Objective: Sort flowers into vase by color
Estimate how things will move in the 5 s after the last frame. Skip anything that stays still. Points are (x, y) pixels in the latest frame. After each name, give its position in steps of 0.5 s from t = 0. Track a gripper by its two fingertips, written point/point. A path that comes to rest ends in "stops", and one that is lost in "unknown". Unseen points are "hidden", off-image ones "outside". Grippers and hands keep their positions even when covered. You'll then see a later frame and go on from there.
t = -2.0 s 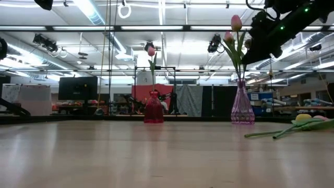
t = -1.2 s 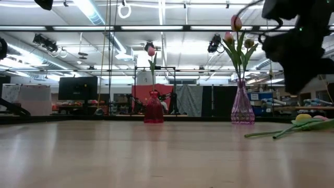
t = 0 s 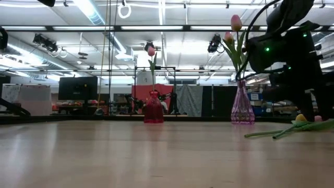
pink tulip: (297, 127) (298, 128) (326, 128) (300, 110) (260, 89) (200, 65) (179, 53) (174, 43) (171, 37) (172, 38) (177, 34)
yellow tulip: (293, 127) (294, 127) (316, 128) (291, 115) (254, 98) (199, 75) (174, 55) (171, 38) (171, 28) (174, 30) (179, 30)
robot's left gripper: outside outside outside outside outside outside (97, 6)/(96, 6) (131, 25)/(130, 24) (158, 27)/(157, 20) (169, 28)/(168, 20) (176, 29)/(176, 20)
robot's right gripper: (314, 124)/(327, 121) (318, 131)/(331, 127) (326, 131)/(328, 130) (299, 116)/(299, 116) (226, 78)/(226, 78) (179, 39)/(180, 39) (170, 19)/(170, 19) (168, 6)/(168, 6) outside outside outside

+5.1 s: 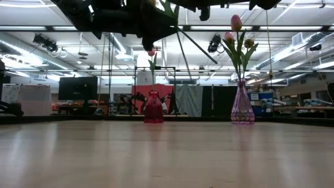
pink tulip: (178, 33) (179, 40) (161, 79) (143, 118) (136, 126) stops
yellow tulip: (181, 30) (175, 33) hidden hidden hidden hidden hidden hidden hidden hidden (5, 8)
robot's left gripper: (178, 31)/(178, 23) (178, 25)/(178, 25) (155, 14)/(154, 13) outside outside outside outside outside outside outside outside
robot's right gripper: outside outside (176, 3)/(180, 9) (179, 18)/(183, 23) (181, 13)/(185, 20) (183, 8)/(188, 16) (184, 8)/(189, 16) (184, 8)/(189, 16) (184, 9)/(189, 16) stops

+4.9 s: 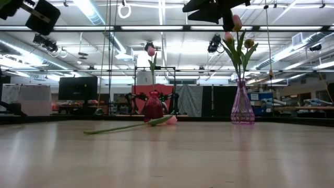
yellow tulip: (2, 4) (21, 25) (20, 39) (22, 45) (25, 48) (28, 49) stops
blue glass vase: hidden (13, 98) (21, 102) (16, 101) stops
robot's left gripper: outside (1, 8)/outside (25, 8)/(20, 6) (39, 20)/(33, 17) (47, 27)/(27, 16) (75, 34)/(67, 27) (98, 17)/(98, 13) (141, 33)/(143, 30) (152, 70)/(156, 68) (156, 107)/(160, 107) (147, 117)/(152, 116)
robot's right gripper: (183, 11)/(188, 18) (183, 11)/(188, 18) (183, 11)/(188, 18) (183, 11)/(188, 18) (183, 10)/(188, 18) (182, 9)/(187, 16) (181, 8)/(185, 13) (195, 51)/(198, 53) (220, 51)/(220, 55) (231, 55)/(230, 60) (232, 53)/(230, 58)

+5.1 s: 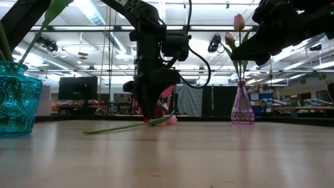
pink tulip: (135, 126) (136, 126) (147, 121) (159, 85) (166, 47) (164, 39) (163, 44) (167, 56) (162, 65) (158, 71) (158, 72)
robot's left gripper: (145, 117)/(150, 117) (143, 125)/(148, 126) (150, 127)/(150, 127) (173, 82)/(173, 82) (168, 48)/(168, 48) (167, 35)/(168, 35) (164, 36)/(164, 36) (171, 51)/(171, 51) (163, 66)/(163, 66) (152, 65)/(157, 65) (139, 50)/(142, 47)
robot's right gripper: (232, 54)/(230, 58) (232, 52)/(230, 56) (232, 51)/(230, 56) (234, 50)/(231, 55) (235, 48)/(233, 53) (233, 50)/(231, 54) (233, 50)/(230, 54) (232, 49)/(230, 53) (232, 49)/(230, 53) (232, 47)/(230, 52) (251, 29)/(247, 36)

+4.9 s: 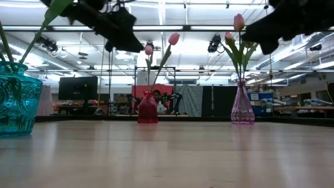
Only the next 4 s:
robot's left gripper: (141, 52)/(145, 50) (128, 30)/(129, 25) (108, 33)/(106, 27) (90, 20)/(83, 12) (86, 15)/(78, 5) stops
robot's right gripper: (243, 33)/(239, 39) (267, 19)/(261, 28) (268, 30)/(264, 38) (264, 35)/(263, 43) stops

